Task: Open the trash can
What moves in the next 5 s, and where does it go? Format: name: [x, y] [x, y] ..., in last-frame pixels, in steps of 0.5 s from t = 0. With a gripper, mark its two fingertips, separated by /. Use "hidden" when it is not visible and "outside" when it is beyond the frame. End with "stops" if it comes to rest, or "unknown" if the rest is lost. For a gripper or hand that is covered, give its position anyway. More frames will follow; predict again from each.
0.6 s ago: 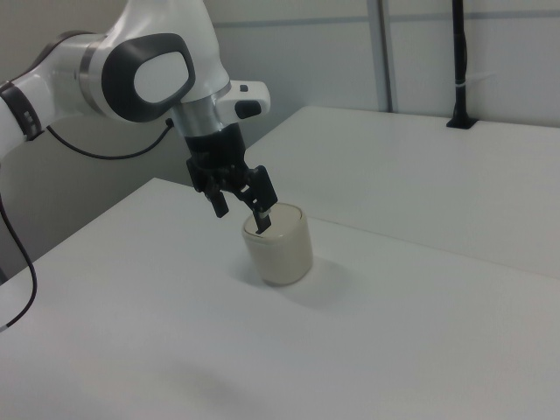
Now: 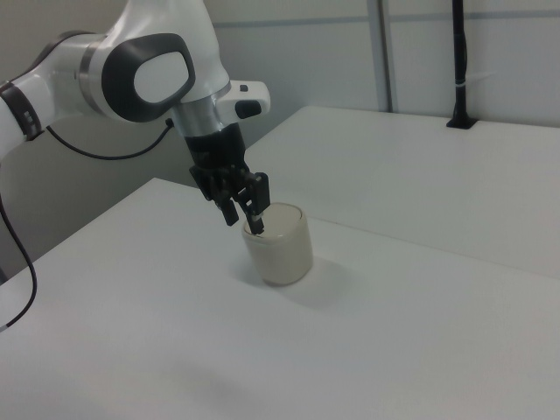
cream trash can lid: [273, 220] [273, 220] [273, 220] [273, 220] [273, 220] [273, 221] [273, 221] [273, 221] [275, 211] [277, 200] [279, 190]
gripper: [259, 230]/[235, 222] [247, 228]/[246, 228] [257, 224]/[256, 224] [270, 212]/[270, 212] [273, 207]/[273, 207] [265, 220]/[265, 220] [266, 230]/[265, 230] [266, 227]/[266, 227] [256, 189]/[256, 189] [236, 189]/[235, 189] [231, 211]/[229, 211]

